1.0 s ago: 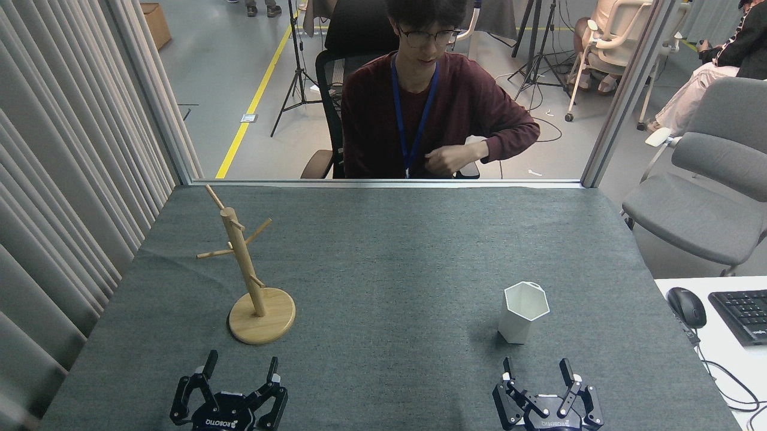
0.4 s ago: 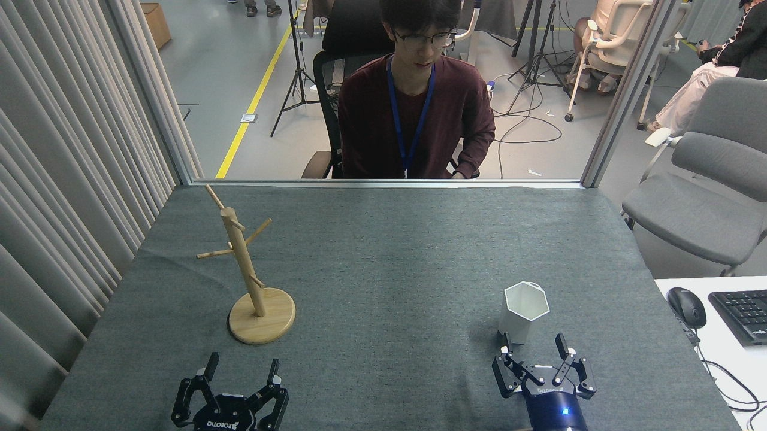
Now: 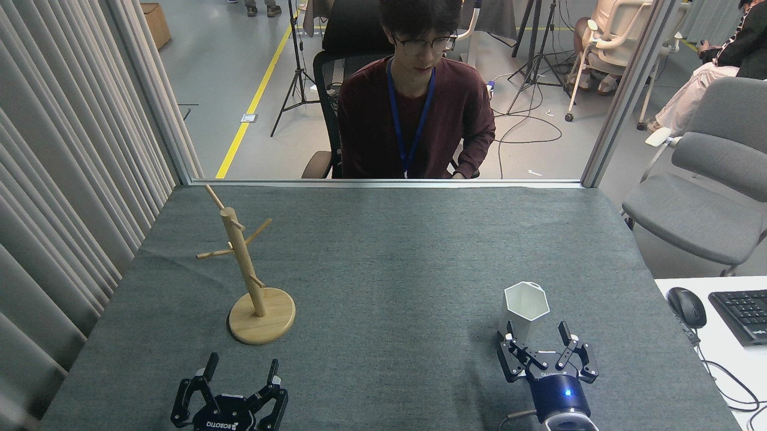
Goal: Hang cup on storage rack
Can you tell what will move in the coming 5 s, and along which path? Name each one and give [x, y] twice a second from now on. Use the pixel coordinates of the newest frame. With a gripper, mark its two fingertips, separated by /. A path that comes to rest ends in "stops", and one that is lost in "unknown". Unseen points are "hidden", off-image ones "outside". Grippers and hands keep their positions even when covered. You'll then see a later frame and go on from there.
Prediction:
white hexagonal cup: [523, 312] [523, 311] [521, 310] [517, 305] [519, 306] [507, 294] [447, 287] [372, 316] [349, 333] [343, 336] [343, 336]
robot's left gripper: [220, 353]/[275, 358] [220, 352]/[275, 357] [220, 352]/[275, 358] [218, 354]/[273, 359] [217, 354]/[272, 360] [219, 348]/[274, 354] [298, 351]/[349, 372] [324, 352]/[372, 377] [327, 333]/[376, 356] [343, 324]/[367, 335] [342, 323]/[367, 335]
robot's right gripper: [558, 322]/[510, 324] [554, 312]/[508, 313] [546, 311]/[501, 311] [535, 307]/[491, 308] [536, 296]/[500, 297] [532, 292]/[501, 292] [459, 272]/[424, 279] [376, 303]/[338, 318] [361, 322]/[323, 341] [353, 326]/[315, 345] [372, 307]/[314, 333]

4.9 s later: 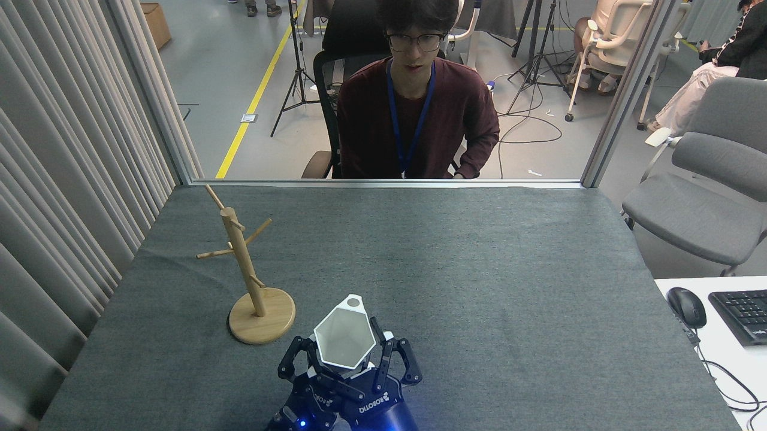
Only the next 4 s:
white hexagonal cup: [345, 336] [330, 333] [234, 314] [191, 288] [209, 274] [230, 279] stops
robot's left gripper: [343, 323]/[368, 335] [326, 321]/[352, 332] [228, 305]/[258, 308] [166, 277]/[197, 279] [190, 269]/[217, 272] [200, 272]/[251, 281] [194, 309]/[244, 318] [168, 339]/[224, 342] [172, 354]/[227, 357]
robot's right gripper: [367, 316]/[310, 343] [520, 287]/[469, 284] [548, 343]/[497, 343] [549, 337]/[497, 337] [551, 337]/[499, 337] [550, 338]/[499, 338] [551, 338]/[500, 338] [556, 340]/[504, 341] [571, 352]/[516, 354]

